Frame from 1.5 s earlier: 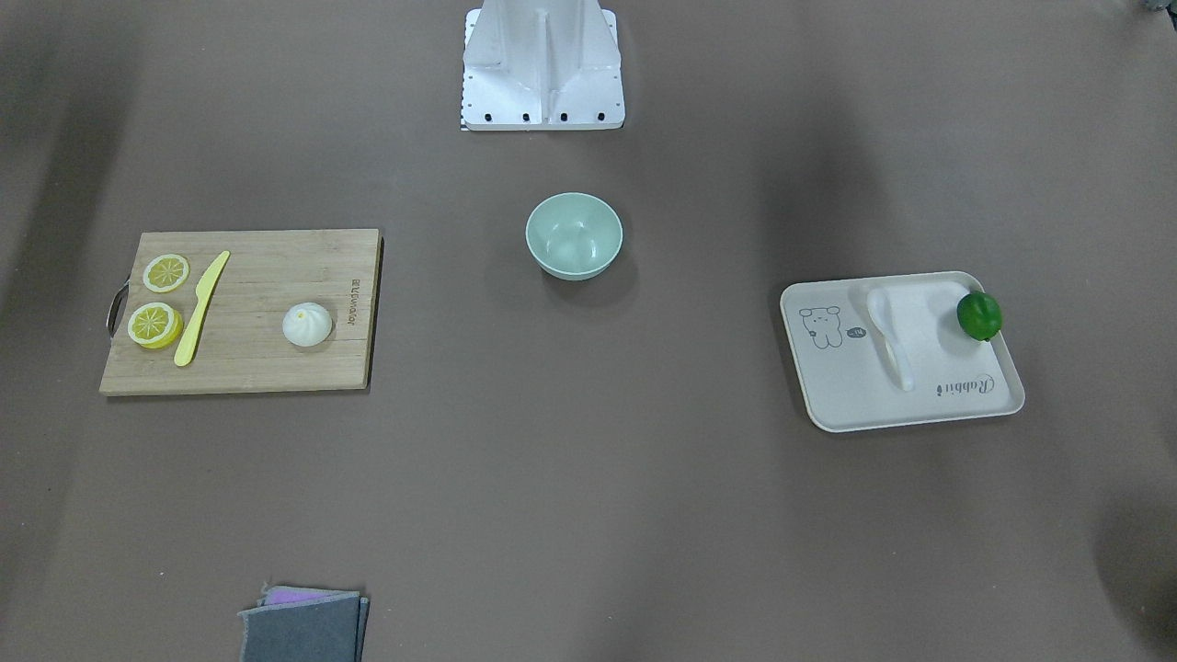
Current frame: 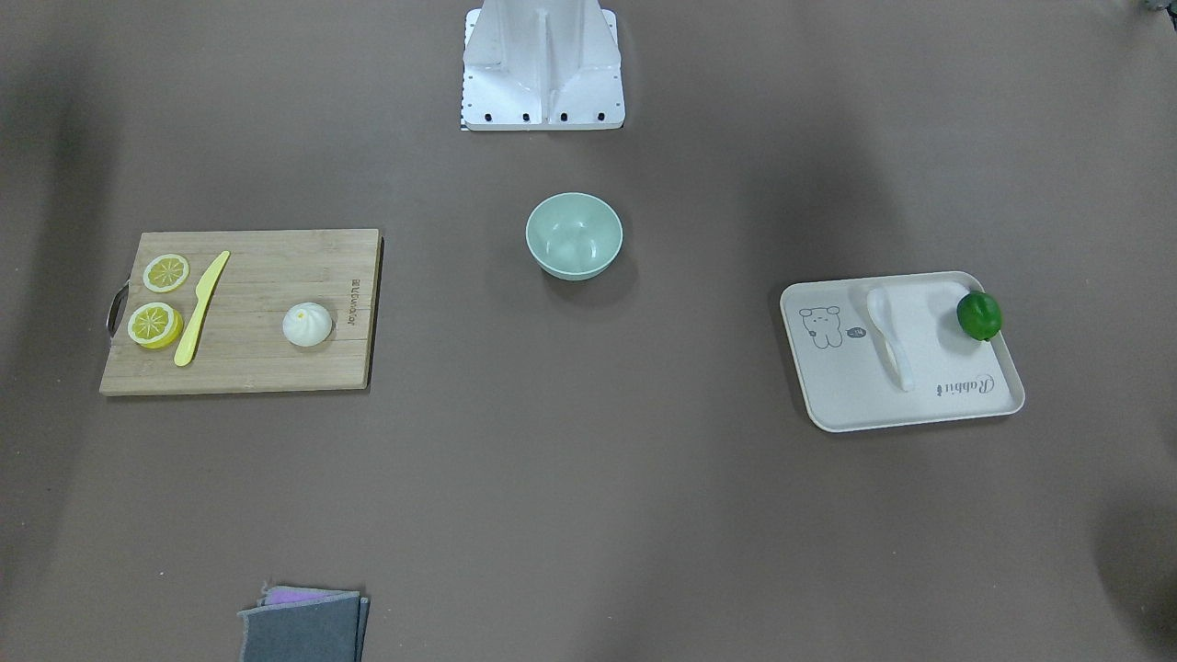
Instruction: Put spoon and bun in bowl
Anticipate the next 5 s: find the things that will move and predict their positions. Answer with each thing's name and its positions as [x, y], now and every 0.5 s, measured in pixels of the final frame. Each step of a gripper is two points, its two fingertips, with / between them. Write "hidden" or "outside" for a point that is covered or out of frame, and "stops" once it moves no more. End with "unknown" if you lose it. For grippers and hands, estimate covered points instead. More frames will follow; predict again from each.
white spoon: [888, 335] [888, 335] [888, 335] [888, 335] [888, 335] [888, 335] [888, 335] [886, 334] [873, 331] [835, 321] [709, 284]
robot's left gripper: outside outside outside/[1166, 270] [1083, 333]/[1011, 312] [966, 345]/[904, 336] [930, 358]/[871, 356] [921, 363]/[875, 363] [912, 364]/[883, 363] [896, 364]/[885, 364] [854, 349]/[842, 348] [723, 313]/[712, 311]
robot's right gripper: outside outside outside outside [120, 281]/[41, 272] [165, 284]/[91, 274] [169, 285]/[94, 275] [170, 287]/[95, 276] [171, 286]/[97, 276] [178, 285]/[105, 274] [193, 284]/[121, 272]

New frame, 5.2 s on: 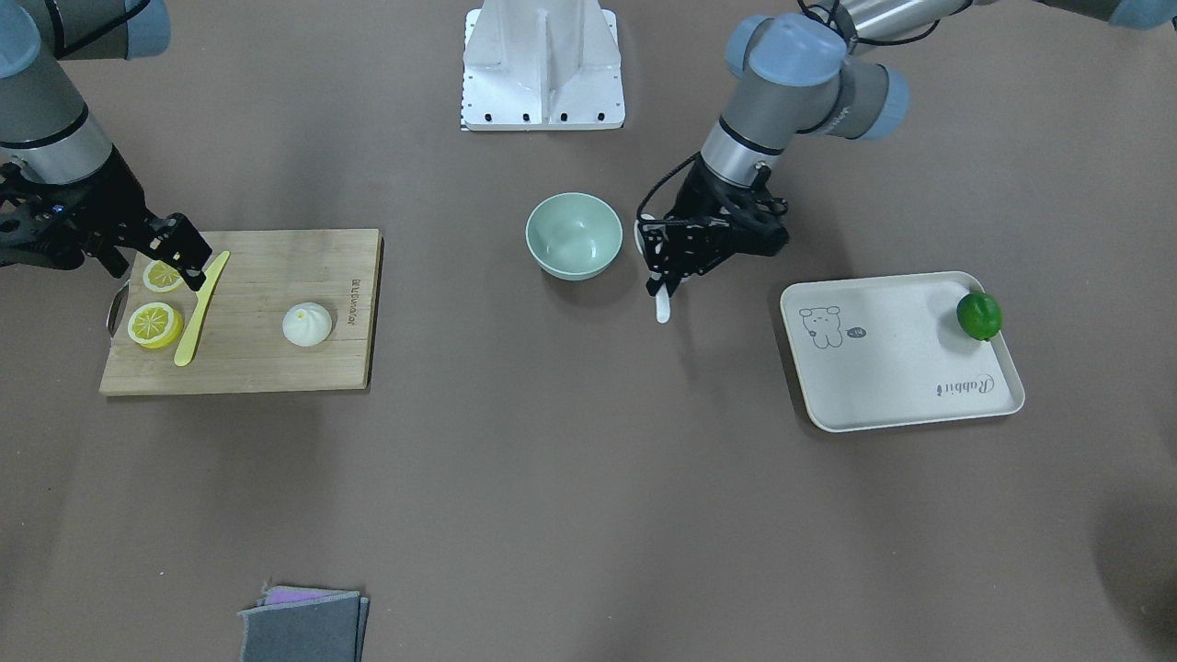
white spoon: [653, 270] [603, 245] [583, 242] [580, 251] stops
white bun: [307, 324] [307, 324] [307, 324] [307, 324] [307, 324] [307, 324] [307, 324] [363, 298] [443, 260] [524, 222] [561, 229]
robot's left gripper: [666, 296]/[655, 295] [597, 263]/[586, 262] [590, 254]/[572, 252] [636, 255]/[576, 242] [837, 306]/[771, 285] [972, 322]/[902, 299] stops
robot's right gripper: [198, 285]/[126, 272] [201, 285]/[129, 273] [203, 286]/[131, 274] [219, 285]/[148, 273] [278, 289]/[209, 278] [332, 312]/[264, 305] [328, 329]/[278, 323] [336, 320]/[314, 318] [431, 288]/[418, 286] [525, 226]/[516, 225] [573, 204]/[559, 203]

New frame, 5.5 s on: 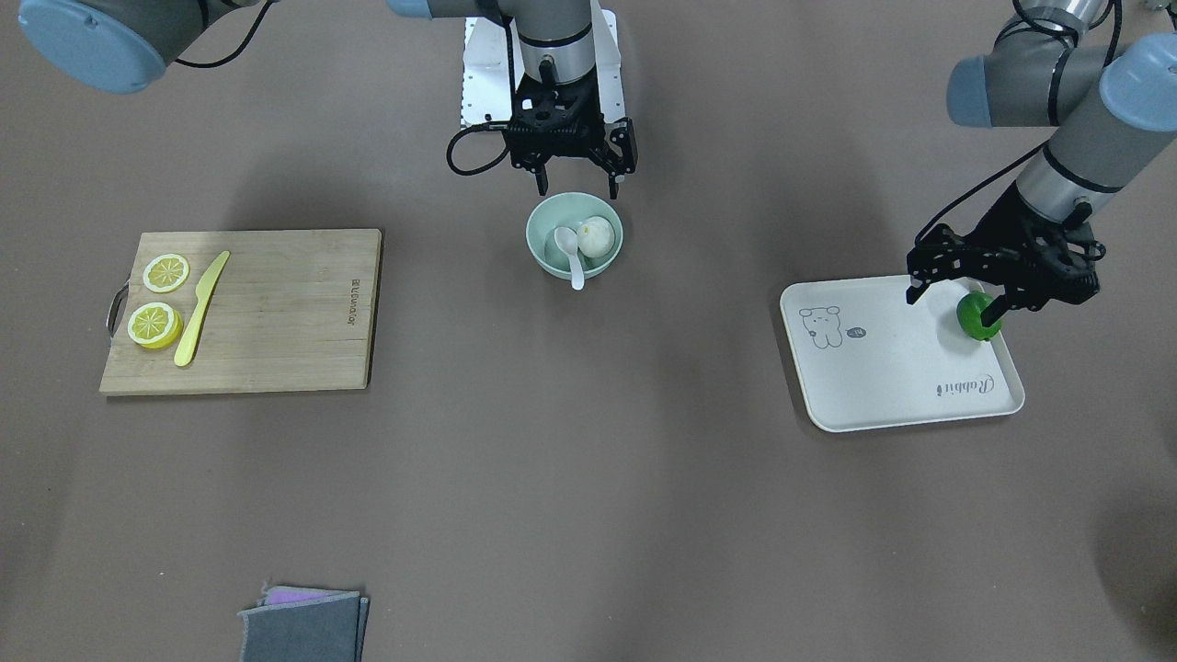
robot's left gripper: [979, 323]/[910, 301] [995, 320]/[926, 302] [1092, 308]/[1018, 302] outside/[1155, 258] outside outside outside stops
robot's right gripper: [609, 199]/[548, 195] [551, 250]/[481, 245] [383, 327]/[305, 323] [118, 354]/[22, 367] outside outside outside outside outside outside outside

